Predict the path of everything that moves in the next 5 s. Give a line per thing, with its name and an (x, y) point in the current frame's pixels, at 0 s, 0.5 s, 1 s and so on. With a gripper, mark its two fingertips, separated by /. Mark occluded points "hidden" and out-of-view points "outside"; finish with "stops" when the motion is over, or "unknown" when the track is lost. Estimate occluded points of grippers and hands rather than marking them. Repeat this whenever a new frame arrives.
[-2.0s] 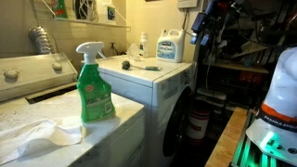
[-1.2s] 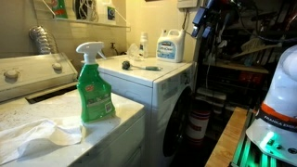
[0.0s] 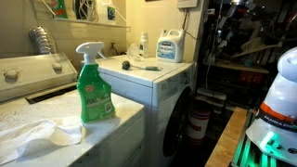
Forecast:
gripper: (226, 40)/(217, 39) (223, 45)/(215, 44) (225, 50)/(216, 49) (224, 62)/(217, 60) (217, 70)/(212, 68) (212, 70)/(207, 70) (206, 72)/(202, 70) (200, 73)/(199, 72) (197, 68)/(197, 68) stops

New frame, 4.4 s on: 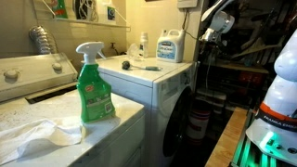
gripper: (198, 67)/(198, 67) (198, 69)/(198, 69) (195, 72)/(195, 72) (193, 72)/(193, 72) stops

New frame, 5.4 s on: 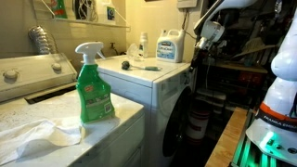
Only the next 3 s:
gripper: (190, 73)/(190, 73) (190, 72)/(190, 72) (190, 72)/(190, 72) (190, 73)/(190, 73) (185, 76)/(183, 77) (183, 67)/(175, 70) (185, 50)/(177, 53)

